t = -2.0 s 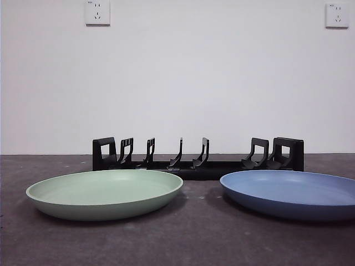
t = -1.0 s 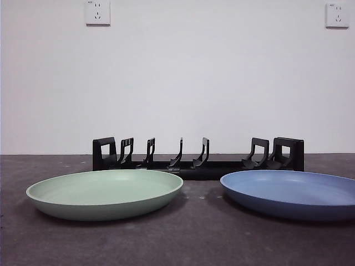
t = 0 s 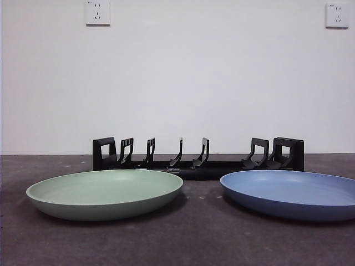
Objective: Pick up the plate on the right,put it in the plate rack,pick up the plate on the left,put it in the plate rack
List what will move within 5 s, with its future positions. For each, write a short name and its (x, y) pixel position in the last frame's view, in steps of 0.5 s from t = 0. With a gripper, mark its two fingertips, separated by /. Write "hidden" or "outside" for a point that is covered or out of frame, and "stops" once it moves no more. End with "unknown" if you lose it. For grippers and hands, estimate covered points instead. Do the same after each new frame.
blue plate: (297, 195) (297, 195) (297, 195) (297, 195) (297, 195) (297, 195) (297, 195) (297, 195) (295, 193) (285, 135) (265, 41)
right gripper: outside outside outside outside outside (325, 142)/(354, 144) (328, 171)/(354, 173) (344, 186)/(354, 187) (348, 185)/(354, 186) (341, 125)/(348, 126) (327, 30)/(334, 32)

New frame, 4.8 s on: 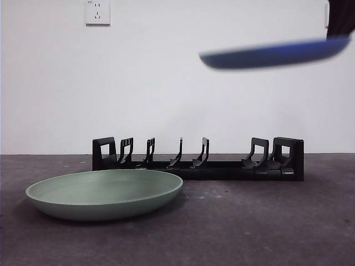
blue plate: (276, 54) (245, 19) (237, 12) (234, 13) (210, 14) (179, 14) (157, 41) (148, 94) (144, 121) (144, 125) (144, 126)
left gripper: outside (171, 32)/(180, 0) (181, 14)/(182, 0) (188, 11)/(185, 4) (195, 7)/(189, 2) outside outside (160, 76)/(155, 74) (157, 105)/(152, 104) (158, 102)/(146, 105) outside
right gripper: (334, 43)/(341, 44) (316, 8)/(322, 11) (310, 1)/(316, 5) (307, 0)/(312, 4) outside outside outside (258, 0)/(290, 10) (253, 0)/(286, 20) (252, 0)/(285, 19) (243, 4)/(276, 26)

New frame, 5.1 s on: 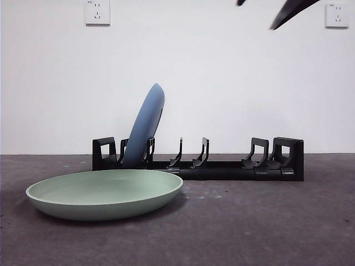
green plate: (104, 194) (104, 194) (104, 194) (104, 194) (97, 198) (105, 38) (132, 5) (143, 5) (137, 8) (147, 8) (192, 3)
left gripper: outside outside outside outside outside outside (61, 14)/(72, 0) (76, 7)/(79, 0) (83, 1)/(83, 0) outside outside
right gripper: (239, 5)/(272, 29) (172, 130)/(212, 142) (161, 180)/(202, 188) (173, 187)/(188, 189) (169, 186)/(175, 186) (181, 39)/(188, 41) (198, 2)/(203, 7) (197, 11)/(203, 17) (202, 12)/(209, 17) (208, 0)/(227, 1) outside

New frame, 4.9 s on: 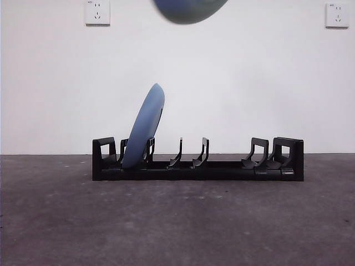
green plate: (190, 2) (210, 9) (203, 56) (193, 92) (198, 105) (192, 127) (201, 126) stops
left gripper: outside outside (216, 38)/(211, 38) (206, 79)/(202, 79) (210, 93)/(205, 92) (205, 119)/(200, 118) (218, 115)/(199, 117) (208, 38)/(188, 45) outside outside outside

